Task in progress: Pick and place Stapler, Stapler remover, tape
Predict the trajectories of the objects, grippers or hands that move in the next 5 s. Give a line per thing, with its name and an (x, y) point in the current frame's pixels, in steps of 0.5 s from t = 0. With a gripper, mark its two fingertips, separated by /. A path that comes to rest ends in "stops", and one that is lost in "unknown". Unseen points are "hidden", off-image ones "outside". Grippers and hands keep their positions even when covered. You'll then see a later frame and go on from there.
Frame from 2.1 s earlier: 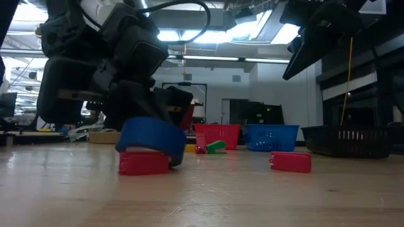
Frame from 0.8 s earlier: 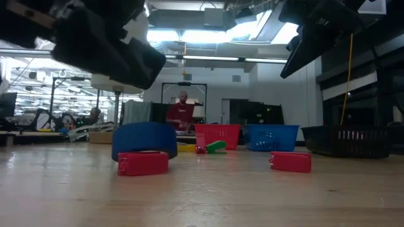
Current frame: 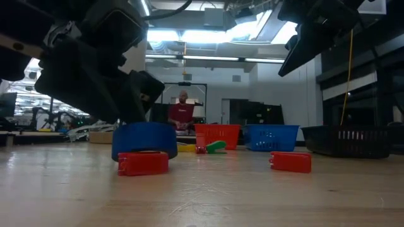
blue tape roll: (145, 143) (146, 143) (164, 129) (195, 54) (203, 15) (202, 18) (202, 20) (205, 16) (209, 17) (231, 31) (273, 57)
small red stapler: (143, 164) (154, 165) (165, 163) stops
robot's left gripper: (140, 124)/(114, 119) (138, 133)/(125, 131) (150, 130)/(146, 129) (192, 47)/(190, 46) (200, 1)/(199, 1) (200, 15)/(199, 15) (199, 16)/(198, 15) (202, 12)/(201, 11) (202, 12)/(201, 10) (205, 28)/(204, 25) (205, 35)/(204, 31)
robot's right gripper: (287, 67)/(283, 71) (287, 67)/(283, 71) (286, 66)/(282, 70) (254, 32)/(252, 38) (228, 10)/(227, 14) (215, 24)/(215, 25) (209, 28)/(209, 28) (208, 7)/(206, 10) (206, 10)/(205, 11) (222, 28)/(221, 29) (274, 72)/(273, 73)

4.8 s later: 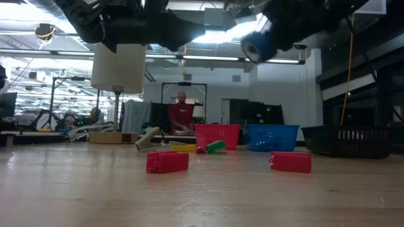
blue tape roll: (258, 47) (295, 73) (332, 98) (339, 109) (339, 121) stops
robot's left gripper: (205, 32)/(204, 29) (205, 37)/(205, 34) (204, 44)/(204, 41) (203, 53)/(203, 49) (202, 57)/(202, 54) (202, 58)/(202, 56) (197, 54)/(197, 53) (182, 66)/(182, 66) (162, 92)/(161, 90) (147, 106)/(148, 102) (142, 129)/(145, 123)
robot's right gripper: (252, 48)/(251, 49) (307, 94)/(306, 95) (342, 103)/(342, 104) (343, 102)/(343, 104) (341, 103)/(342, 105) (339, 103)/(341, 106) (329, 102)/(331, 105) (299, 93)/(301, 97) (283, 85)/(286, 90) (281, 85)/(284, 89) (278, 83)/(280, 87)

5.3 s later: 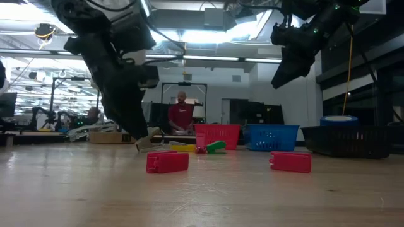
beige stapler: (150, 140) (151, 140) (150, 128) (172, 75) (184, 53) (191, 53) (194, 55) (197, 55) (199, 55) stops
robot's left gripper: (141, 141)/(145, 138) (146, 152)/(147, 154) (150, 135)/(150, 136) (184, 75)/(184, 75) (195, 55)/(195, 55) (200, 61)/(201, 61) (201, 63)/(202, 63) (201, 62)/(203, 61) (201, 62)/(202, 62) (200, 62)/(204, 60) (203, 59)/(204, 58)
robot's right gripper: (275, 81)/(276, 84) (275, 81)/(276, 84) (266, 74)/(268, 78) (233, 61)/(232, 66) (205, 53)/(206, 59) (204, 43)/(203, 51) (205, 49)/(205, 51) (205, 51)/(205, 51) (205, 51)/(205, 51) (209, 49)/(209, 49) (209, 47)/(209, 47)

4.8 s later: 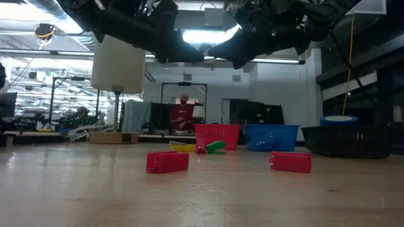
beige stapler: (201, 54) (203, 54) (203, 53) (201, 41) (206, 27) (210, 18) (211, 18) (211, 19) (211, 19) (211, 18) (210, 21)
robot's left gripper: (202, 61)/(203, 59) (204, 57)/(204, 56) (203, 57)/(204, 57) (202, 50)/(202, 49) (207, 17)/(208, 16) (212, 21)/(213, 20) (213, 22)/(214, 21) (212, 21)/(215, 18) (213, 21)/(214, 20) (212, 13)/(213, 12) (212, 19)/(213, 18)
robot's right gripper: (209, 48)/(209, 48) (210, 48)/(209, 49) (212, 47)/(210, 54) (225, 37)/(222, 45) (222, 21)/(220, 30) (216, 10)/(213, 20) (215, 15)/(213, 22) (215, 23)/(214, 25) (215, 23)/(214, 24) (216, 27)/(214, 31) (210, 25)/(209, 30)

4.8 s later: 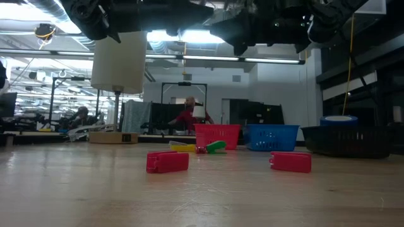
beige stapler: (211, 17) (207, 26) (206, 29) (206, 32) (205, 34) (206, 36) (211, 40) (235, 62) (261, 105) (266, 112) hidden
robot's left gripper: (212, 12)/(213, 11) (210, 28)/(211, 28) (209, 34)/(210, 35) (208, 34)/(210, 36) (206, 39)/(210, 40) (204, 50)/(208, 48) (192, 46)/(196, 44) (187, 58)/(190, 54) (186, 61)/(188, 57) (177, 78)/(179, 76) (170, 88)/(171, 86)
robot's right gripper: (212, 23)/(210, 28) (209, 28)/(209, 33) (210, 33)/(210, 37) (210, 37)/(210, 37) (210, 40)/(210, 40) (212, 43)/(212, 43) (219, 44)/(219, 44) (245, 64)/(245, 64) (277, 103)/(277, 103) (277, 103)/(278, 104) (274, 101)/(277, 103)

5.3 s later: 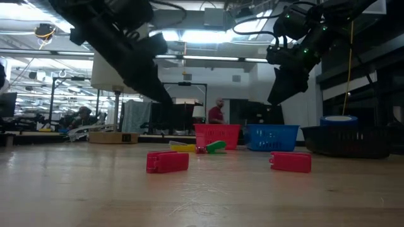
yellow staple remover: (184, 148) (186, 144) (189, 146) (187, 147) (188, 147) (190, 143) (192, 131) (198, 99) (214, 99) (230, 120) hidden
robot's left gripper: (171, 105)/(171, 105) (175, 139)/(179, 142) (183, 145)/(187, 147) (179, 143)/(186, 146) (178, 146)/(181, 148) (180, 148)/(182, 148) (177, 133)/(178, 133) (182, 99)/(183, 97) (205, 97)/(206, 96) (217, 119)/(219, 119) (211, 125)/(214, 126)
robot's right gripper: (271, 99)/(275, 102) (271, 98)/(275, 102) (270, 97)/(274, 102) (269, 97)/(273, 101) (267, 96)/(271, 100) (267, 95)/(271, 100) (266, 94)/(270, 99) (260, 90)/(264, 95) (249, 79)/(254, 83) stops

